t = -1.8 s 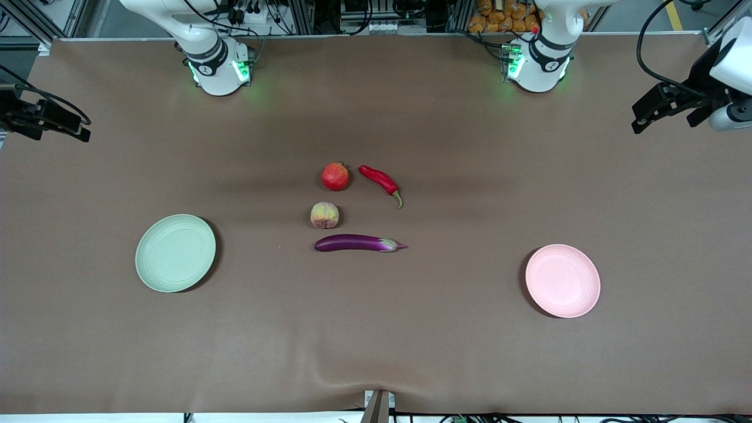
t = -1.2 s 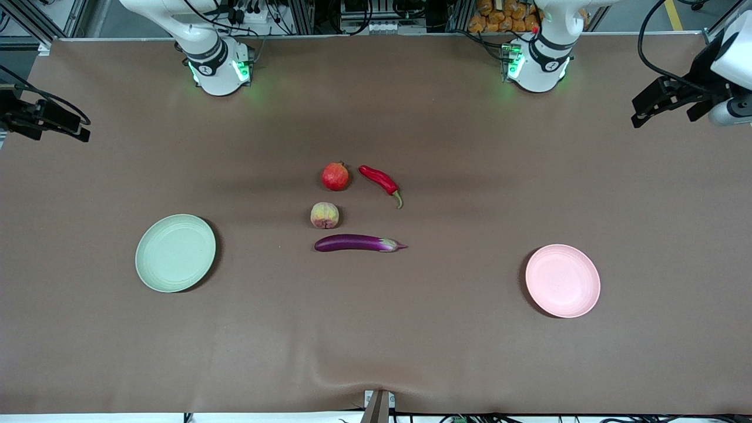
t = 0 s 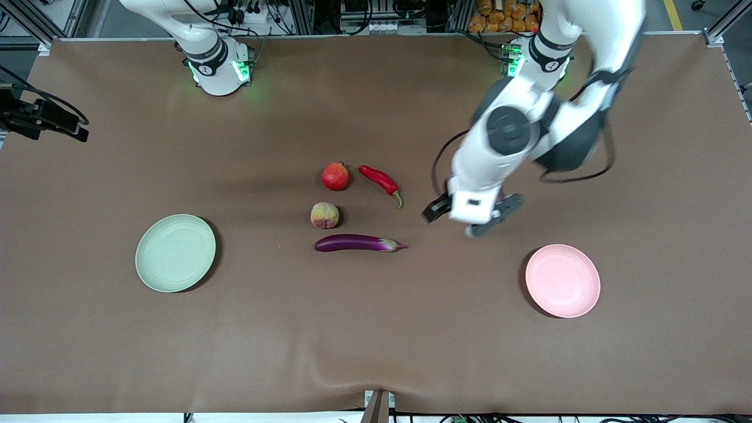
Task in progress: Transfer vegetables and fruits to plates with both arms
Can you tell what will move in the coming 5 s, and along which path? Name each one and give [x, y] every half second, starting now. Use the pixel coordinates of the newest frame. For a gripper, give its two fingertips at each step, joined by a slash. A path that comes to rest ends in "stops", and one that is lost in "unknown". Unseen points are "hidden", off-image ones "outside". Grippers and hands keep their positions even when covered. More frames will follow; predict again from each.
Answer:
purple eggplant: [358, 243] [358, 243] [358, 243] [358, 243] [357, 239] [360, 242] [386, 267] [475, 289] [541, 295] [560, 291] [563, 287]
robot's left gripper: [431, 218]/[460, 197] [394, 250]/[410, 227] [377, 250]/[387, 230] [371, 254]/[378, 235] [369, 253]/[377, 235] [371, 250]/[376, 240] [407, 281]/[412, 270] [497, 308]/[502, 296] [563, 314]/[569, 304] [575, 309]/[581, 299] [577, 306]/[584, 294]
robot's right gripper: [41, 136]/[86, 137] [41, 136]/[86, 137] [41, 136]/[86, 137] [50, 138]/[94, 139] [113, 164]/[155, 161] [177, 178]/[215, 172] [235, 186]/[271, 186] [283, 181]/[316, 187] [318, 175]/[347, 183] [322, 170]/[348, 179] [301, 176]/[326, 184]

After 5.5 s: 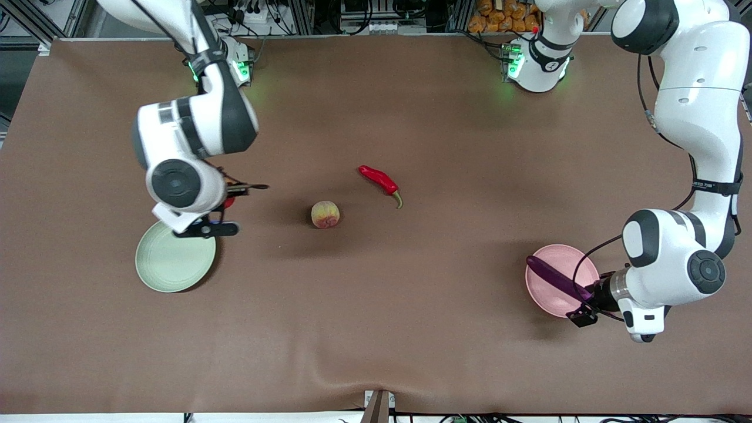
red pomegranate: [221, 197] [204, 214] [186, 231] [176, 242] hidden hidden [200, 246] stops
yellow-pink peach: [324, 214] [324, 214] [324, 214] [324, 214] [324, 214] [324, 214] [324, 214] [324, 214] [315, 220] [305, 226] [249, 235]
red chili pepper: [381, 182] [381, 182] [381, 182] [381, 182] [381, 182] [381, 182] [381, 182] [381, 182] [401, 196] [423, 212] [468, 225]
robot's left gripper: [570, 317]/[587, 291] [549, 313]/[566, 287] [534, 300]/[553, 272] [469, 259]/[493, 235] [396, 226]/[413, 201] [390, 211]/[405, 188] [383, 199]/[399, 177] [382, 195]/[395, 178] [387, 193]/[393, 186] [425, 219]/[432, 212] [463, 235]/[471, 229]
robot's right gripper: [203, 192]/[237, 191] [139, 243]/[171, 237] [148, 246]/[174, 242] [165, 241]/[194, 238] [219, 232]/[248, 236] [265, 221]/[292, 230] [300, 217]/[327, 226] [311, 214]/[337, 221] [315, 210]/[342, 217] [303, 221]/[327, 229] [233, 223]/[259, 225]

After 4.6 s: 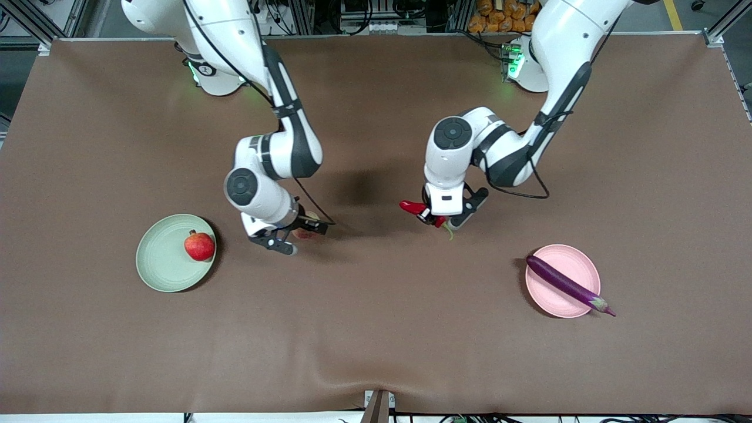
yellow-pink peach: [303, 227] [239, 236] [174, 246] [159, 253] [169, 250] stops
red chili pepper: [427, 215] [477, 227] [527, 239] [565, 244] [582, 252] [577, 264] [573, 267] stops
robot's left gripper: [431, 222]/[438, 215] [472, 238]/[480, 232] [525, 254]/[535, 248] [578, 260]/[589, 256] [587, 266]/[597, 262] [585, 280]/[593, 274] [582, 284]/[599, 269] [611, 280]/[641, 267] [628, 229]/[670, 222] [640, 190]/[688, 182] [643, 146]/[693, 137]
robot's right gripper: [296, 222]/[320, 230] [219, 225]/[245, 226] [147, 243]/[171, 236] [150, 257]/[172, 248] [152, 253]/[177, 246] [127, 237]/[153, 230] [105, 214]/[136, 207] [44, 167]/[89, 162] [29, 131]/[74, 132] [25, 128]/[70, 129] [35, 129]/[80, 133]

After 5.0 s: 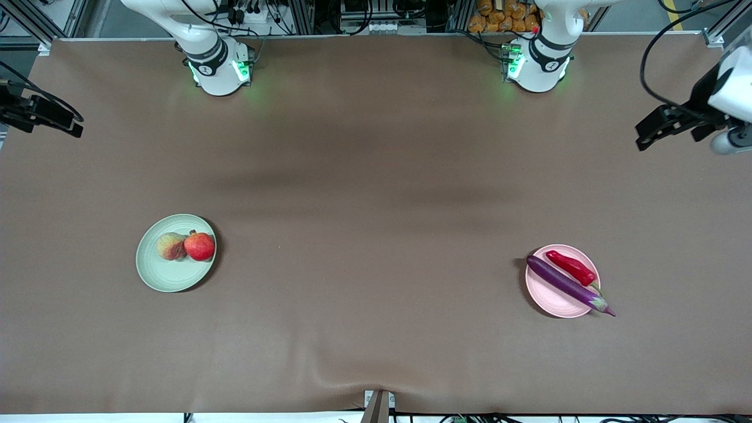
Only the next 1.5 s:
robot's left gripper: [639, 149]/[689, 140] [661, 141]/[713, 133] [658, 130]/[711, 122] [656, 122]/[709, 115]

